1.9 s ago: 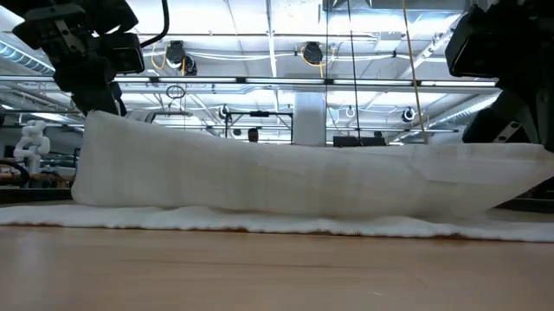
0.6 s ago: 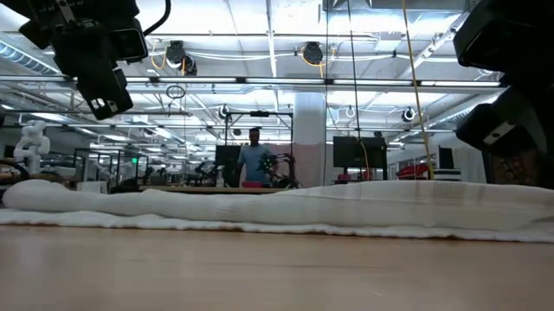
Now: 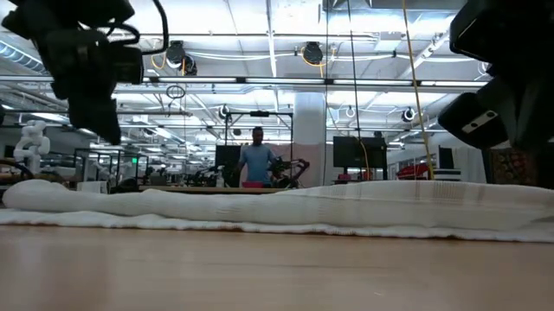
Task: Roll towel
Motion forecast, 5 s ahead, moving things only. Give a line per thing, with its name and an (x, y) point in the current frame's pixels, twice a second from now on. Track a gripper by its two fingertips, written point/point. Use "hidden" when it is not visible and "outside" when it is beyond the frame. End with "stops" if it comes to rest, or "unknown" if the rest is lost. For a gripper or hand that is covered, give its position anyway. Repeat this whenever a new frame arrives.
cream plaid towel: (299, 210) (299, 210) (291, 212) (286, 213) stops
robot's left gripper: (117, 144)/(117, 137) (85, 193)/(84, 193) (35, 197)/(28, 192) (42, 149)/(28, 138) outside outside outside outside (140, 152)/(133, 155) (174, 162)/(169, 165) (247, 152)/(248, 152)
robot's right gripper: (521, 145)/(521, 145) (499, 143)/(499, 144) (497, 143)/(497, 143) (495, 143)/(495, 143) (468, 144)/(467, 144) (409, 161)/(409, 161) (373, 137)/(373, 137) (384, 227)/(384, 227) (354, 126)/(354, 126) (313, 163)/(313, 163) (303, 188)/(303, 188)

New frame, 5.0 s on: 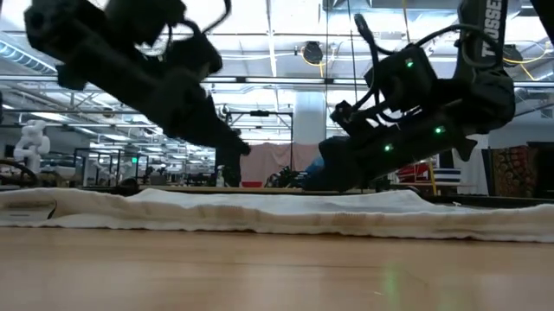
robot's left gripper: (247, 152)/(248, 152) (226, 210)/(228, 213) (226, 178)/(227, 178) (188, 201)/(192, 203) (217, 181)/(220, 184) (218, 174)/(219, 170) (156, 201)/(155, 197) (160, 209)/(160, 210) (190, 189)/(191, 193) (196, 193)/(197, 194) (168, 199)/(163, 198)
robot's right gripper: (303, 188)/(303, 188) (315, 206)/(315, 206) (302, 158)/(302, 158) (320, 200)/(320, 200) (306, 220)/(307, 220) (317, 160)/(317, 160) (399, 189)/(399, 189) (423, 217)/(423, 217) (428, 222)/(428, 222) (409, 200)/(409, 200) (428, 208)/(428, 207)

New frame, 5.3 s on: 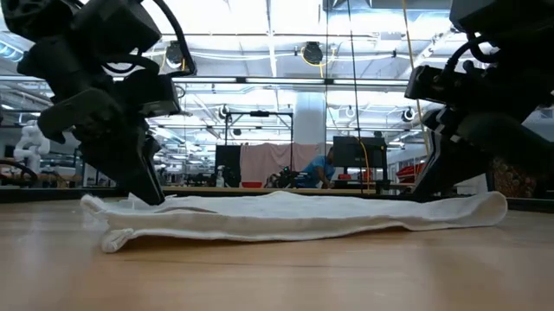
cream plaid towel: (286, 215) (286, 215) (286, 215) (286, 215) (286, 215) (286, 215) (287, 215) (290, 216) (283, 196) (281, 190) (280, 189)
robot's left gripper: (161, 201)/(156, 201) (177, 185)/(173, 183) (194, 152)/(190, 147) (163, 138)/(146, 129) (133, 159)/(59, 144) (124, 147)/outside (139, 211)/(57, 249) (154, 233)/(118, 248) (226, 164)/(225, 165) (252, 137)/(251, 137) (237, 138)/(236, 138)
robot's right gripper: (414, 195)/(414, 195) (407, 191)/(407, 191) (384, 172)/(384, 172) (372, 160)/(372, 160) (352, 132)/(352, 133) (343, 142)/(343, 142) (333, 136)/(333, 136) (332, 135)/(333, 135) (323, 93)/(323, 93) (283, 139)/(291, 138) (251, 156)/(260, 145)

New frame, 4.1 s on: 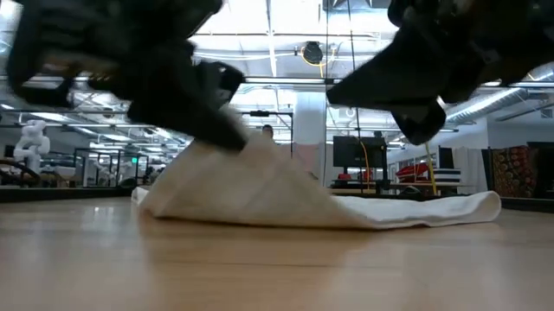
cream plaid towel: (281, 191) (280, 190) (280, 189) (279, 187) (276, 185) (274, 182) (271, 180) (270, 180) (270, 180) (270, 181) (273, 185)
robot's left gripper: (244, 139)/(243, 139) (248, 136)/(247, 136) (235, 137)/(234, 137) (254, 131)/(241, 124) (227, 117)/(198, 111) (177, 115)/(155, 116) (193, 120)/(176, 132) (202, 138)/(192, 152) (208, 164)/(205, 169) (208, 166)/(208, 166) (213, 182)/(212, 183)
robot's right gripper: (327, 100)/(327, 101) (270, 145)/(282, 136) (251, 156)/(257, 147) (245, 161)/(245, 161) (246, 162)/(246, 162) (243, 156)/(243, 155) (235, 146)/(235, 146) (235, 146)/(235, 146) (235, 146)/(235, 146) (234, 150)/(235, 150) (227, 151)/(234, 145)

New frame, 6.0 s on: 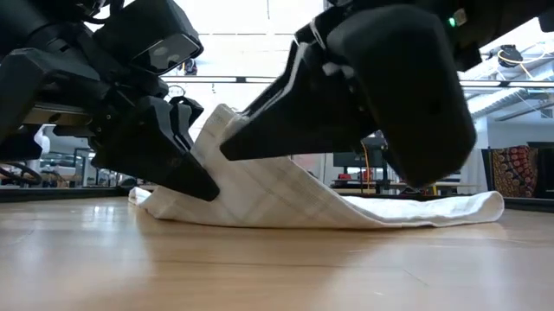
cream plaid towel: (277, 187) (277, 187) (294, 186) (368, 186) (398, 190) (398, 192) (398, 190) (398, 191) (400, 190) (361, 204) (312, 222)
robot's left gripper: (216, 190)/(215, 191) (217, 190)/(215, 191) (214, 175)/(198, 183) (156, 136)/(130, 150) (122, 149)/(101, 167) (98, 174)/(54, 194) (105, 189)/(66, 203) (110, 205)/(73, 222) (100, 213)/(98, 214) (18, 184)/(17, 184) (44, 164)/(43, 164)
robot's right gripper: (229, 149)/(236, 131) (219, 137)/(220, 136) (258, 143)/(258, 143) (377, 149)/(377, 149) (551, 88)/(551, 88) outside outside outside outside outside outside

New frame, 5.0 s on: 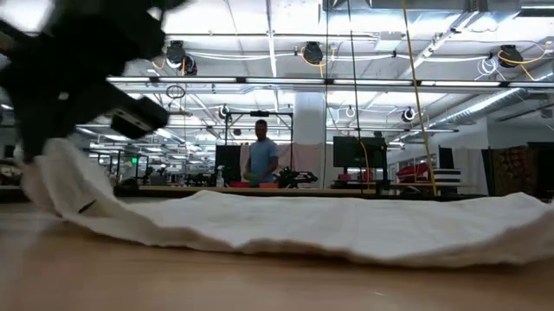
cream plaid towel: (312, 222) (317, 215) (322, 207) (335, 192) (355, 176) (355, 193) (356, 165) (360, 148) (365, 131) (359, 117) (346, 112)
robot's left gripper: (44, 164)/(43, 164) (138, 199)/(124, 194) (70, 224)/(26, 216) (9, 198)/(3, 198) (77, 135)/(72, 134) (104, 107)/(100, 107) (115, 135)/(113, 135) (160, 116)/(159, 115) (166, 107)/(166, 105) (183, 47)/(183, 43) (73, 54)/(72, 49)
robot's right gripper: outside outside outside outside outside outside (537, 77)/(537, 77) (505, 25)/(505, 25) outside outside outside

